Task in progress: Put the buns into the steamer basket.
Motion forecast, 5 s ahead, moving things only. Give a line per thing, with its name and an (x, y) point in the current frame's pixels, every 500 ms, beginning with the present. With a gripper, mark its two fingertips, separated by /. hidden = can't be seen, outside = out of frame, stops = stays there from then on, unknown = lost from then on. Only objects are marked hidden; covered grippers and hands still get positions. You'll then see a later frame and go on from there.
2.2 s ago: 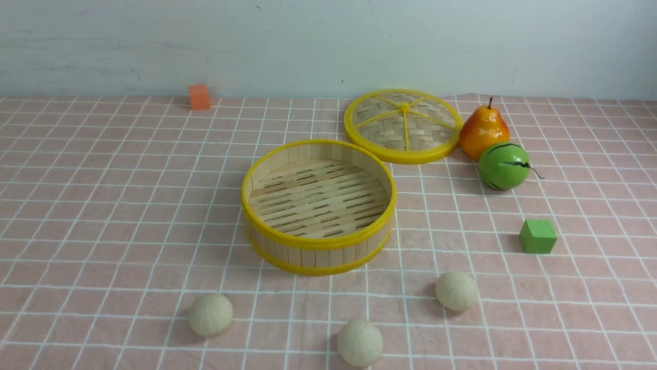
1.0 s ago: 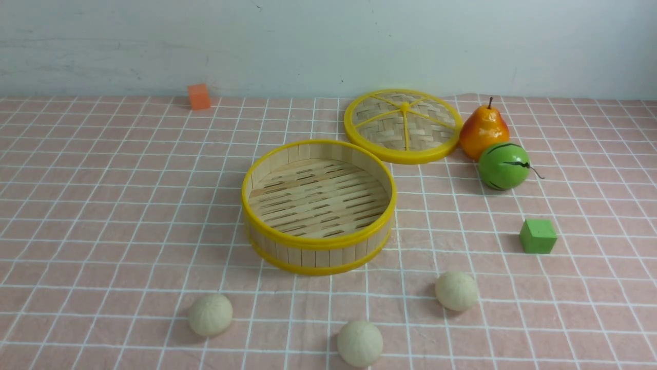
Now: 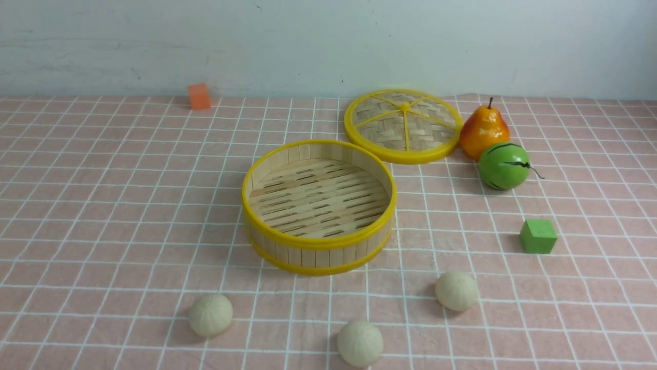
white bun: (210, 314) (210, 314) (210, 314) (210, 314) (210, 314) (210, 314) (222, 285) (280, 176) (293, 200) (295, 200) hidden
robot's left gripper: outside outside/(37, 368) outside (82, 239)/(83, 239) (168, 291)/(185, 296) (193, 292)/(232, 303) (212, 290)/(216, 291) (287, 159)/(287, 159) (286, 194)/(309, 198) (265, 149)/(312, 153) (343, 268)/(393, 296)
robot's right gripper: outside outside outside (619, 247)/(619, 247) (506, 311)/(506, 311) (506, 309)/(507, 307) (502, 305)/(504, 303) (499, 304)/(503, 301) (502, 311)/(507, 306) (514, 270)/(521, 264) (596, 223)/(605, 216)

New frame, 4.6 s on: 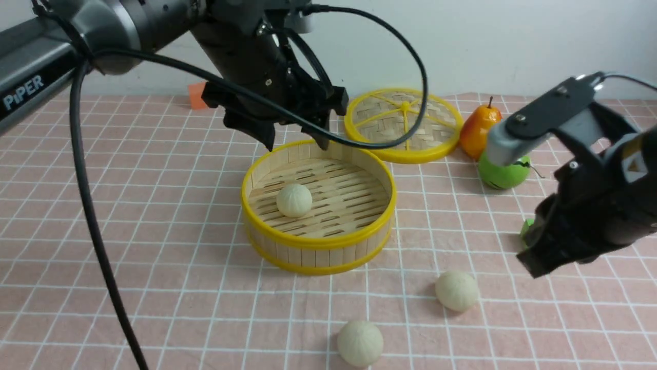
white bun: (359, 343) (359, 343) (356, 345) (355, 308) (341, 256) (322, 219) (327, 218) stops
white bun: (457, 291) (457, 291) (457, 291) (457, 291) (457, 291) (457, 291) (457, 291) (457, 291) (453, 293) (442, 239) (376, 200)
robot's left gripper: (283, 143)/(332, 147) (344, 301)/(393, 334) (354, 315)/(398, 343) (363, 338)/(370, 343) (327, 189)/(328, 190) (313, 211)/(341, 224) (285, 117)/(332, 133) outside outside outside outside
robot's right gripper: (528, 246)/(535, 240) (597, 230)/(606, 223) (588, 282)/(597, 275) (588, 284)/(598, 275) (576, 267)/(587, 258) (574, 267)/(586, 257) (567, 204)/(582, 196) (475, 232)/(489, 224) (444, 288)/(474, 273) (444, 254)/(447, 252) (359, 175)/(366, 173)

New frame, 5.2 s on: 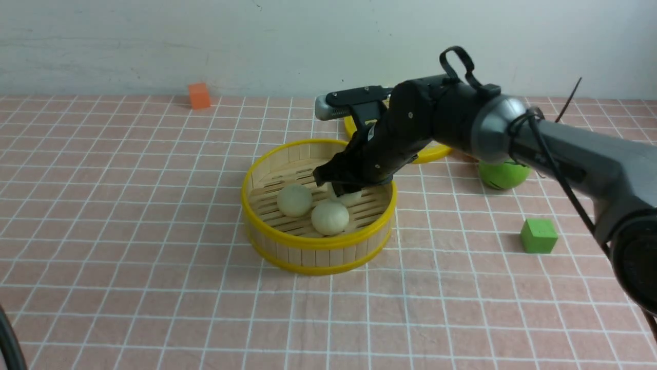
robot's right gripper: (335, 189)/(352, 184) (348, 153)/(381, 141) (459, 84)/(471, 78) (634, 241)/(635, 240) outside outside outside outside stops

